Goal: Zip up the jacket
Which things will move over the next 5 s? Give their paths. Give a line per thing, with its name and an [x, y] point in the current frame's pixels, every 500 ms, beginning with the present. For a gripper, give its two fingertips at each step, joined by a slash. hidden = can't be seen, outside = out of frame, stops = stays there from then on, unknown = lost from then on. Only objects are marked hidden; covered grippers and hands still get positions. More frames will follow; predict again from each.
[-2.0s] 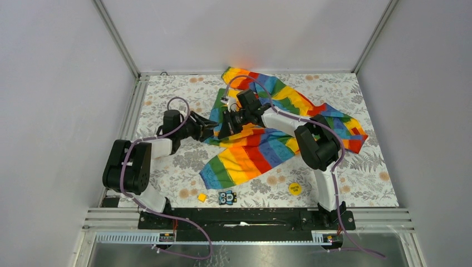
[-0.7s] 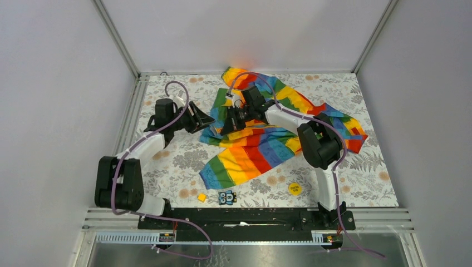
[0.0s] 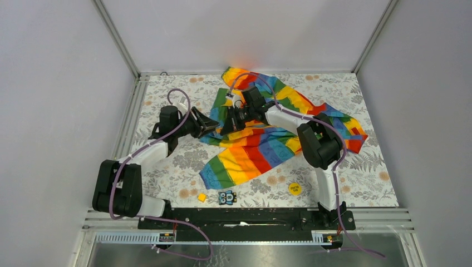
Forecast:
robot's left gripper: [215, 128]/[219, 123] [216, 127]/[220, 123] [216, 129]/[221, 124] [217, 133]/[221, 127] [218, 131]/[221, 128] [216, 128]/[218, 125] [217, 125]/[217, 125] [216, 125]/[216, 125] [205, 117]/[205, 117] [209, 122]/[209, 122] [191, 121]/[207, 114]
robot's right gripper: [221, 134]/[221, 134] [221, 135]/[221, 135] [220, 135]/[220, 135] [220, 135]/[220, 135] [220, 135]/[220, 135] [219, 136]/[219, 136] [218, 134]/[218, 134] [235, 139]/[235, 139] [268, 132]/[268, 132] [319, 133]/[319, 133] [297, 113]/[317, 113]

